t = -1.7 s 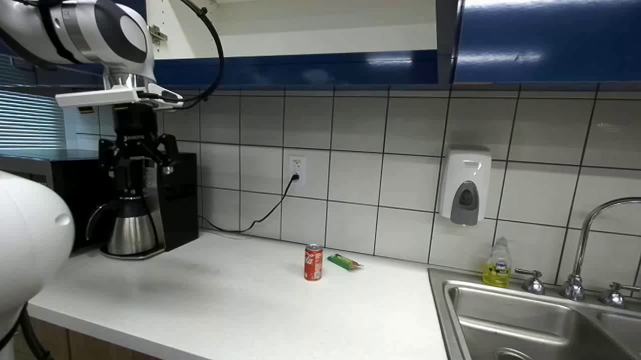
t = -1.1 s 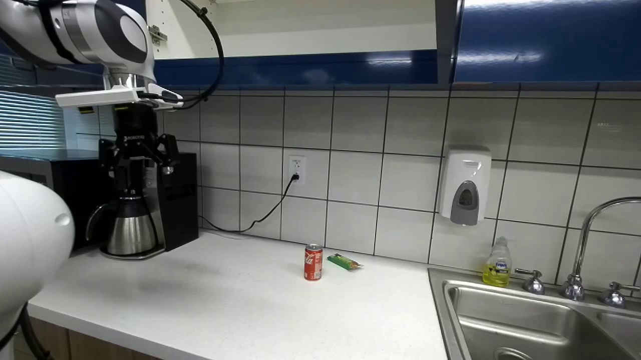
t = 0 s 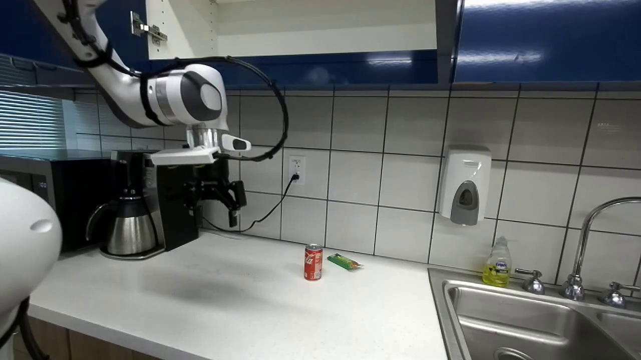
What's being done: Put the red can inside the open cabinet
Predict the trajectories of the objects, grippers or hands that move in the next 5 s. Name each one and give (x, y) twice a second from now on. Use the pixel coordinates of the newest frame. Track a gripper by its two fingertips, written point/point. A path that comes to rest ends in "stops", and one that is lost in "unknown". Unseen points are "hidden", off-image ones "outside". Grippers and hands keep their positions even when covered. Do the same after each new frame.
red soda can: (314, 262) (314, 262) (314, 262) (314, 262) (314, 262) (314, 262) (314, 262) (314, 262) (309, 261) (282, 247) (252, 231)
gripper: (234, 226)/(201, 226) (273, 256)/(242, 256) (295, 267)/(266, 266) (307, 267)/(281, 265) (314, 265)/(290, 263) (322, 265)/(299, 263) (325, 263)/(303, 262) (322, 264)/(306, 263) (319, 262)/(304, 261) (293, 248)/(278, 248) (262, 232)/(245, 232)

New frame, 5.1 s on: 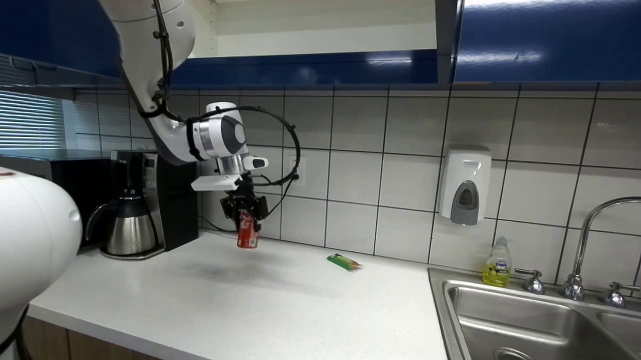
red soda can: (248, 229) (226, 191) (203, 153) (187, 114) (198, 70) (211, 38) (225, 28) (232, 20) (243, 24) (255, 31) (264, 35)
gripper: (259, 231)/(241, 231) (234, 213)/(215, 214) (209, 171)/(189, 173) (198, 112)/(177, 117) (207, 62)/(187, 67) (225, 37)/(206, 44) (237, 29)/(219, 37) (243, 16)/(226, 24) (253, 21)/(236, 29) (267, 33)/(251, 40) (275, 34)/(259, 42)

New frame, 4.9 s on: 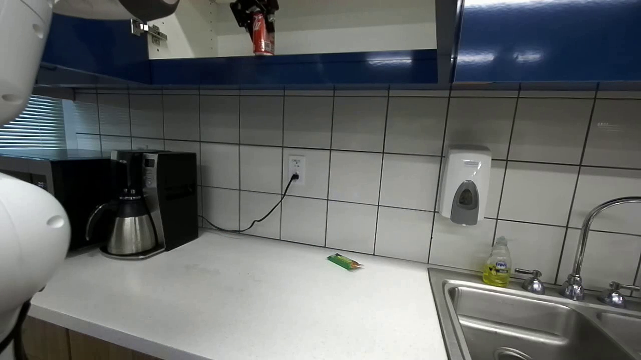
gripper: (274, 34)/(258, 42) (279, 33)/(261, 42) (282, 27)/(259, 38) (271, 28)/(247, 37) (249, 20)/(224, 29) outside/(193, 10) outside/(157, 4) (170, 17)/(136, 25) (161, 59)/(127, 66) (158, 113)/(123, 118) (168, 148)/(134, 152)

